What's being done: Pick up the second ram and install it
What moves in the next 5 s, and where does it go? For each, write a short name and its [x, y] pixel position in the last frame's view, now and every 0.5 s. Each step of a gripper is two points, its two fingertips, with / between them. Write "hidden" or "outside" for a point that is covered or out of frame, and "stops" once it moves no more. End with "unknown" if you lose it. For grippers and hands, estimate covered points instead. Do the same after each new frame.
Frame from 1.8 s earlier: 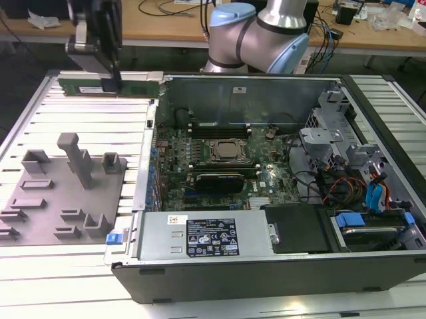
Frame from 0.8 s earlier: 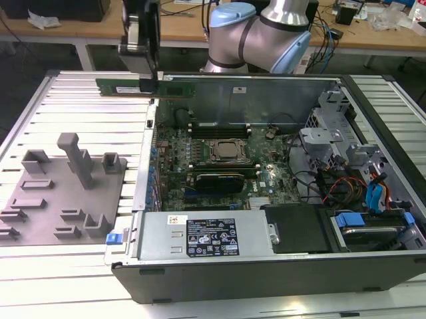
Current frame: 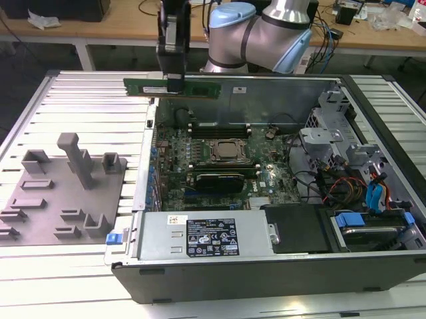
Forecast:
green RAM stick: [172, 88] [189, 88] [206, 88] [216, 90] [226, 92] [235, 94] [244, 96] [249, 99] [248, 101] [247, 103] [246, 106]
gripper: [169, 93]/[169, 94] [182, 93]/[182, 94] [201, 93]/[201, 94] [221, 93]/[221, 94] [234, 93]/[235, 94] [244, 94]/[244, 96] [245, 100]/[245, 101] [244, 106]/[244, 107] [242, 111]/[243, 113] stops

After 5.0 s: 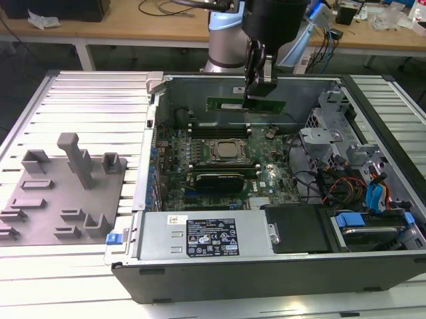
green RAM stick: [246, 106] [245, 112] [244, 117] [243, 122] [242, 126] [242, 129] [242, 129] [242, 130] [241, 130] [240, 133] [240, 136]
gripper: [241, 109]/[242, 110] [241, 117]/[241, 118] [240, 120]/[240, 121] [239, 125]/[240, 127] [239, 129]/[239, 130] [238, 133]/[238, 134] [238, 133]/[238, 134] [238, 133]/[238, 134] [237, 133]/[238, 134] [237, 135]/[237, 137] [236, 139]/[236, 140]

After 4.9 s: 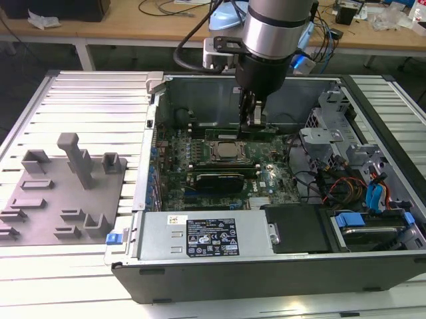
green RAM stick: [240, 136] [239, 138] [239, 141] [238, 143] [237, 146] [235, 148] [232, 153] [229, 157] [228, 160] stops
gripper: [236, 138]/[237, 139] [236, 141]/[236, 143] [235, 144]/[235, 145] [235, 146]/[235, 148] [234, 149]/[235, 150] [232, 151]/[232, 152] [228, 155]/[228, 157] [225, 160]/[225, 161] [224, 162]/[224, 163] stops

